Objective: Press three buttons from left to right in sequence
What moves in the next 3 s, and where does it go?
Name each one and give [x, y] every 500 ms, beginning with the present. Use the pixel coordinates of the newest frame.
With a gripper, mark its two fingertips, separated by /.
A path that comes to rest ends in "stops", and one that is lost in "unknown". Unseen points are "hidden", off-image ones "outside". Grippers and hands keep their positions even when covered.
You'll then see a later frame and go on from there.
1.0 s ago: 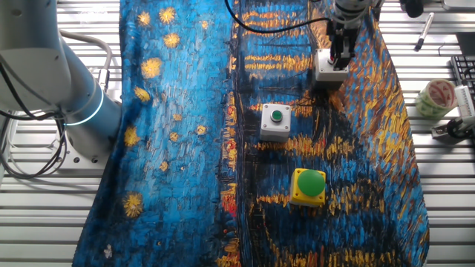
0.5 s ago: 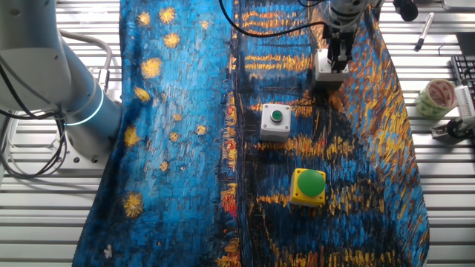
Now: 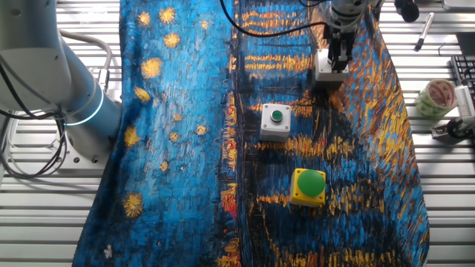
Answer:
gripper: [334, 58]/[335, 71] [334, 59]/[336, 72] [334, 60]/[335, 73] [334, 60]/[335, 73] [334, 56]/[335, 69] [332, 49]/[334, 62] [330, 45]/[332, 58]

